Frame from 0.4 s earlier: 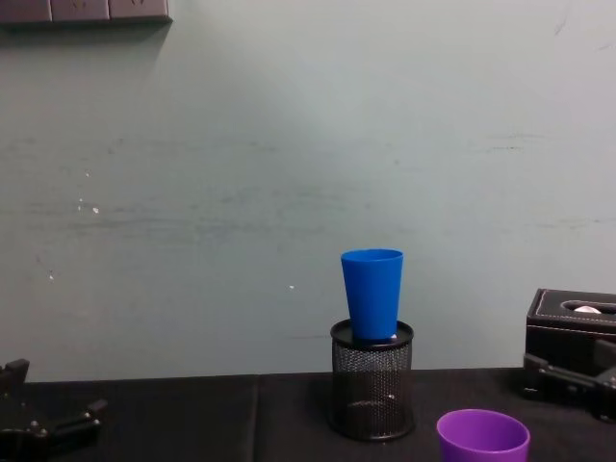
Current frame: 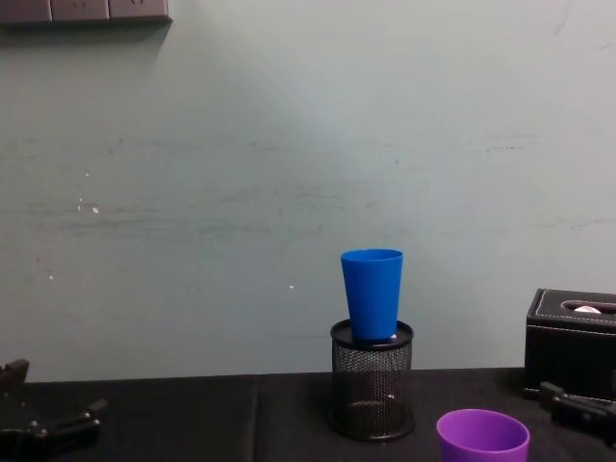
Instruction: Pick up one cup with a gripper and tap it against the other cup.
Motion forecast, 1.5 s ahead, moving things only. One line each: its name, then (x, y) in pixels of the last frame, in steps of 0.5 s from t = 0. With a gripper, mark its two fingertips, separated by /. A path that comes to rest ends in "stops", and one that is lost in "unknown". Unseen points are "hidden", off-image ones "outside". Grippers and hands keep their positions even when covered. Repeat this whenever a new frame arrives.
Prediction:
robot's right gripper: (543, 394)/(614, 379) (546, 418)/outside stops

